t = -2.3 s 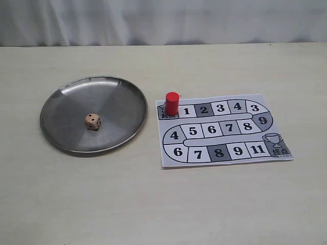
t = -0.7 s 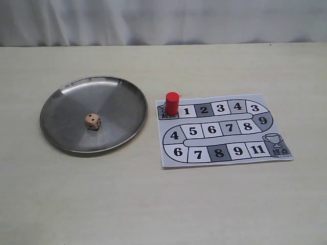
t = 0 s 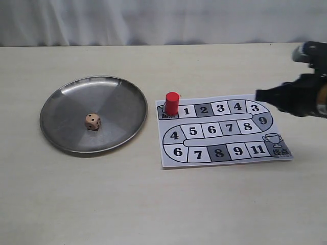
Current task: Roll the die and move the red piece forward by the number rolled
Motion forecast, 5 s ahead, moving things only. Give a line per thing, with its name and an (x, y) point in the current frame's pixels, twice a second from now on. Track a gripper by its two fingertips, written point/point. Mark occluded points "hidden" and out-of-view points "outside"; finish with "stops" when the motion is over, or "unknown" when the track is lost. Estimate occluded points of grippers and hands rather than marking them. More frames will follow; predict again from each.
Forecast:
wooden die: (92, 121) (92, 121) (92, 121) hidden (146, 43) (155, 60) (169, 88) (183, 116) (175, 130) (166, 137) (166, 137)
robot's right gripper: (268, 95)/(270, 95) (166, 72)/(168, 71) (81, 121)/(107, 106) (83, 127)/(100, 113) (95, 75)/(108, 67) (185, 74)/(198, 72) (201, 95)/(213, 92) (197, 95)/(217, 91) (197, 95)/(217, 91) (205, 80)/(207, 80) (177, 140)/(179, 139)

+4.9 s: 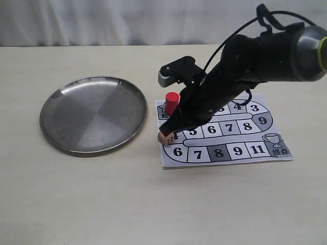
red cylindrical game piece: (172, 104) (172, 104) (172, 104) (172, 104) (172, 104) (172, 103) (173, 99) (177, 87) (189, 95) (193, 99) (208, 79)
robot's right gripper: (176, 128)/(177, 127) (182, 144)/(183, 142) (182, 144)/(183, 142) (163, 103)/(171, 98) (153, 96)/(180, 81) (163, 108)/(185, 96) (167, 105)/(179, 99) (171, 73)/(185, 67) (183, 107)/(196, 101) (183, 108)/(196, 102) (200, 94)/(214, 89)

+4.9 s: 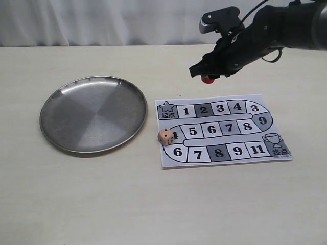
red cylindrical game piece: (208, 73) (207, 102) stops
robot's right gripper: (201, 76)/(216, 71) (199, 108)/(213, 104) (199, 109)/(212, 105) (197, 116)/(216, 110) (214, 30)/(217, 29) (271, 7)/(273, 6) (321, 107)/(324, 106) outside outside outside outside

